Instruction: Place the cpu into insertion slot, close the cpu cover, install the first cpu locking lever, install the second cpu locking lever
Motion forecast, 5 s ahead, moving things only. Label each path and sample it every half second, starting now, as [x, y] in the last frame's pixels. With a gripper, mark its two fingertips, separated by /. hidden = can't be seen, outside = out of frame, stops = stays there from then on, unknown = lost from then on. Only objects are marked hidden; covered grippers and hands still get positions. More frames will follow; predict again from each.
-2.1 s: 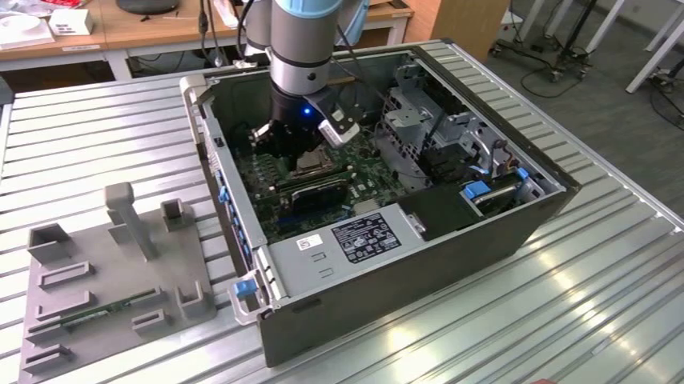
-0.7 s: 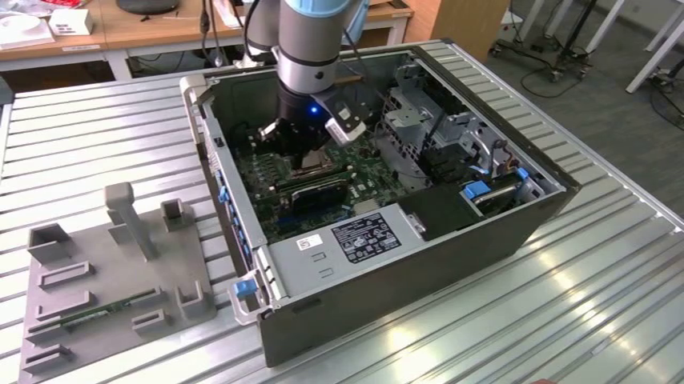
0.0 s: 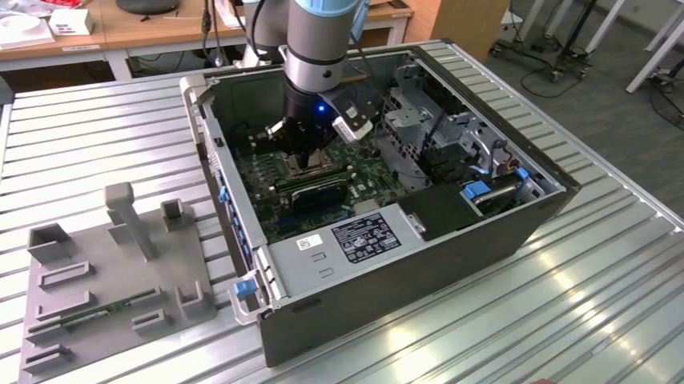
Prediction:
gripper: [304, 166]/[303, 166] [304, 166]/[304, 166] [304, 164]/[304, 164] [304, 162]/[304, 162] [305, 162]/[305, 162] [311, 160]/[311, 160] [312, 159]/[312, 159] [311, 156]/[311, 156] stops

